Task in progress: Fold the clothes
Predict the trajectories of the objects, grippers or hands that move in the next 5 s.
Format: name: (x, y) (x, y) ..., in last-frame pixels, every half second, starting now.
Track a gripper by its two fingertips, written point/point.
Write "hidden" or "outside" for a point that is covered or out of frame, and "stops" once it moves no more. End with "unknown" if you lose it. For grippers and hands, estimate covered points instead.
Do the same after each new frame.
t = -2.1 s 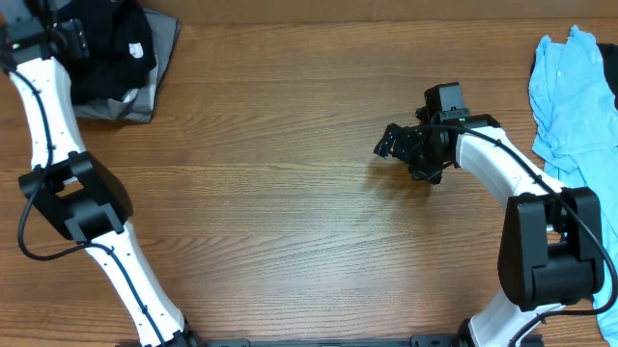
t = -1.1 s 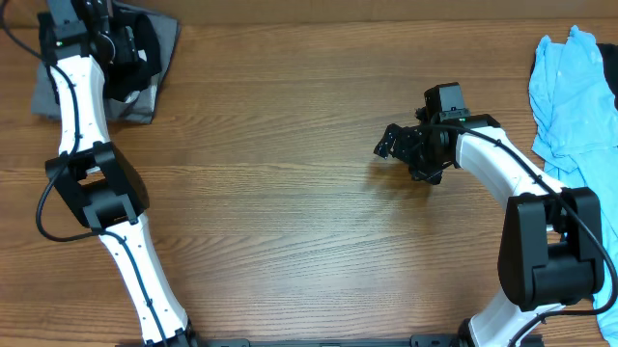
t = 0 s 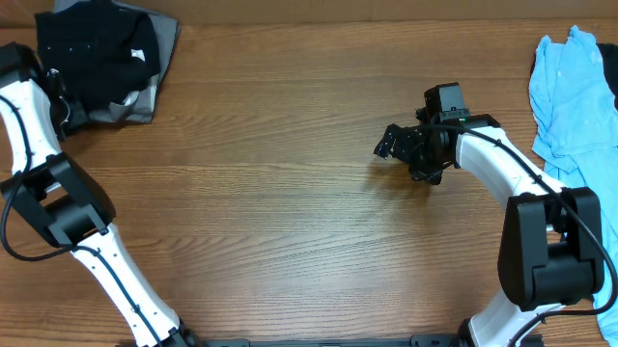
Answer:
robot's left gripper: (78, 133)/(80, 132) (46, 36)/(50, 35) (56, 21)/(63, 19) (67, 39)/(93, 27) outside (31, 29)/(81, 5) (36, 37)/(85, 13) stops
robot's right gripper: (376, 152)/(411, 171) (376, 152)/(411, 171) (377, 155)/(412, 175) (380, 163)/(413, 181) (432, 125)/(473, 146) (510, 143)/(565, 176) (507, 145)/(561, 178) (496, 169)/(539, 200) (477, 184)/(515, 202) (470, 186)/(511, 196) (454, 192)/(501, 197)

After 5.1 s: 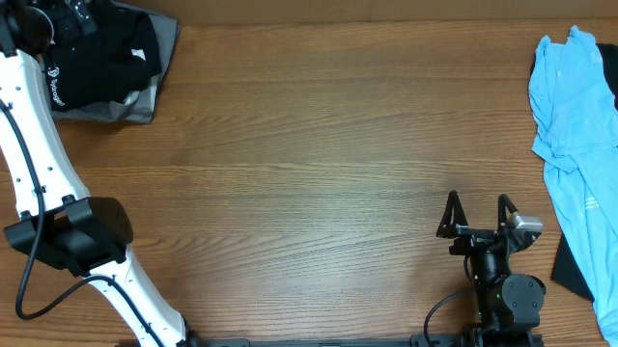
robot's left gripper: (36, 37)/(85, 13) (36, 37)/(85, 13) (38, 36)/(87, 13) (110, 28)/(168, 14) (147, 119)/(203, 111) (158, 172)/(211, 171) (152, 195)/(206, 193) (162, 205)/(213, 203) stops

